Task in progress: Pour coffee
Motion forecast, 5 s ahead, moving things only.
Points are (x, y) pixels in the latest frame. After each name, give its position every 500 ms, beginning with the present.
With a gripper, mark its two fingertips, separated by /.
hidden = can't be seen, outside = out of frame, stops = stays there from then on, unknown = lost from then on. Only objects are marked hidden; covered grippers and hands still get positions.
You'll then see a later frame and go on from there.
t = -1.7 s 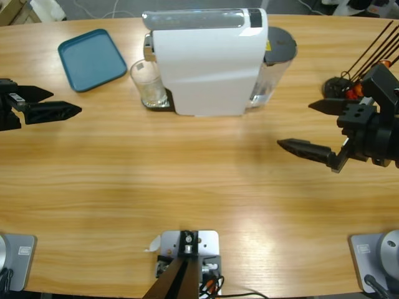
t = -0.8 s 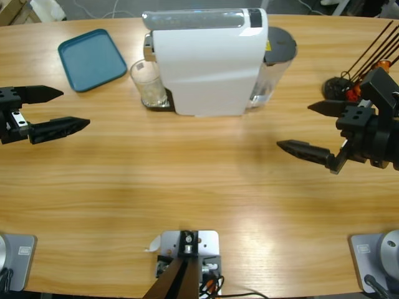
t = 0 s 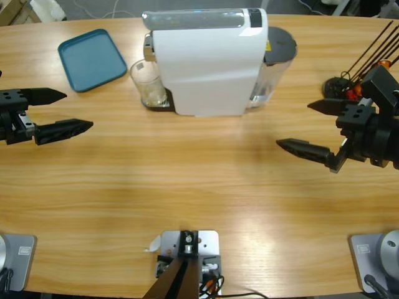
robot's left gripper: (47, 91)/(70, 123) (22, 83)/(50, 114) (21, 79)/(49, 110) (22, 81)/(50, 111) (27, 81)/(55, 111) (28, 81)/(56, 111) (31, 82)/(59, 112) (33, 82)/(61, 111) (42, 83)/(70, 111) (73, 63)/(101, 87) (108, 59)/(135, 81)

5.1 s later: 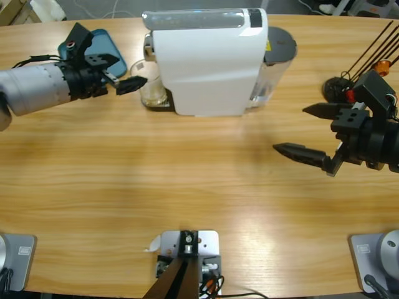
clear glass cup: (149, 83) (149, 83) (148, 82) (148, 82) (148, 82) (148, 82) (148, 82) (117, 67) (76, 50) (81, 55) (83, 58)
robot's left gripper: (113, 57)/(140, 79) (124, 55)/(151, 79) (117, 63)/(143, 88) (126, 62)/(152, 86) (132, 63)/(156, 86) (144, 66)/(153, 74) (147, 68)/(154, 75) (115, 55)/(124, 62) (53, 30)/(65, 32) (68, 44)/(93, 46) (60, 48)/(87, 50)
robot's right gripper: (292, 153)/(319, 115) (291, 153)/(318, 116) (288, 155)/(315, 119) stops

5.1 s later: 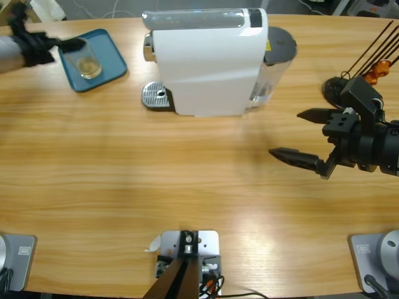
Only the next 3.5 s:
robot's left gripper: (47, 38)/(75, 39) outside/(17, 88) (32, 90)/(56, 118) (60, 106)/(79, 135) (37, 111)/(57, 143) (29, 114)/(47, 150) (30, 114)/(48, 150) (35, 115)/(52, 150)

